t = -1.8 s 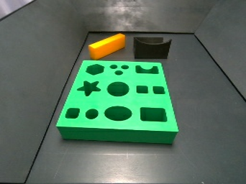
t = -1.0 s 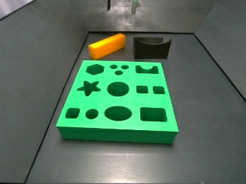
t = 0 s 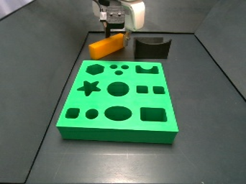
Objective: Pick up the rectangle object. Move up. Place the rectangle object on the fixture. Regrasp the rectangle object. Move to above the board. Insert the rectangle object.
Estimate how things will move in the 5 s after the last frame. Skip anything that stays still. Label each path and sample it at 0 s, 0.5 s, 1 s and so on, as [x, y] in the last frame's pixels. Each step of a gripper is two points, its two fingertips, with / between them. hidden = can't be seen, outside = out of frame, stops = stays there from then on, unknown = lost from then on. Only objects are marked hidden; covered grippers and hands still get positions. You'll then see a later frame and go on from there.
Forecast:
orange rectangular block: [107, 46] [107, 46] [107, 46] [107, 46] [108, 46] [108, 44] [107, 32] [106, 18] [106, 7] [115, 9] [128, 12]
gripper: [125, 46]/[110, 39] [124, 44]/[108, 37] [119, 52]/[104, 44] [112, 50]/[106, 47] [112, 50]/[106, 46] [113, 47]/[107, 44] [113, 35]/[106, 32] [112, 22]/[105, 19] [112, 5]/[104, 3] [123, 10]/[112, 9] [136, 13]/[124, 13]

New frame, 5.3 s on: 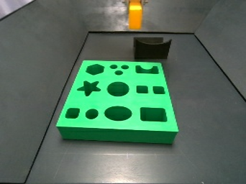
orange rectangular block: [135, 13] [146, 6] [155, 4] [156, 5] [155, 17] [155, 29] [154, 34] stops
gripper: [142, 14]/[130, 14] [152, 6]/[140, 7] [162, 5]/[150, 6] [163, 5]/[151, 5] [161, 21]/[149, 21] [160, 37]/[149, 37] [160, 37]/[150, 37] [169, 31]/[145, 31] [173, 11]/[147, 11] outside outside

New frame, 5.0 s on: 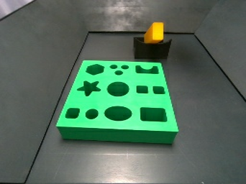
orange rectangular block: [154, 35] [154, 35] [154, 35] [154, 35] [154, 35] [154, 35] [154, 35] [154, 35] [154, 33] [159, 21] [166, 7]
gripper: outside outside outside outside outside outside [173, 4]/[146, 2] [169, 25]/[144, 25] [162, 38]/[148, 38] [167, 24]/[156, 25] [176, 3]/[164, 4]

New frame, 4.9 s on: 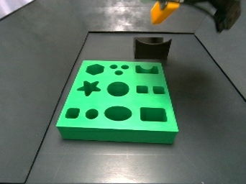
orange rectangular block: [166, 7] hidden hidden [148, 0] [124, 0] [117, 2] [116, 7] [120, 15] [124, 18] [132, 25] [143, 34]
gripper: [175, 6]/[162, 7] outside outside outside outside outside outside outside outside outside [149, 15]/[128, 9]

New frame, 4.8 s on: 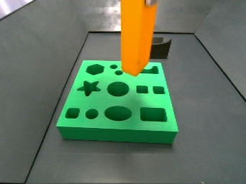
orange rectangular block: [138, 32] [150, 38] [162, 44] [167, 50] [168, 54] [169, 59] [173, 63] [177, 67] [177, 68] [177, 70] [176, 73]
gripper: [151, 7]/[127, 2] [152, 21]/[133, 14] [170, 28]/[149, 21] [172, 41]/[154, 32] [169, 50]/[157, 40] [170, 51]/[159, 39] [176, 58]/[166, 46] [180, 58]/[172, 46] [180, 58]/[173, 46] [178, 62]/[171, 49] [178, 68]/[171, 55]

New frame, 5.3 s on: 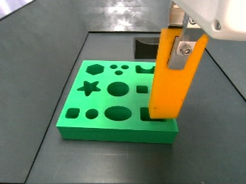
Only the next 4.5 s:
orange rectangular block: [175, 73] [173, 74] [171, 75] [169, 75] [168, 77] [166, 80] [165, 81] [164, 81] [159, 82] [156, 85]
gripper: [176, 68]/[169, 55] [175, 68]/[168, 55] [172, 69]/[166, 56] [170, 70]/[164, 57] [171, 70]/[165, 57] [168, 75]/[162, 61] [167, 76]/[161, 63] [167, 76]/[161, 63] [158, 77]/[155, 63] [158, 86]/[154, 73]

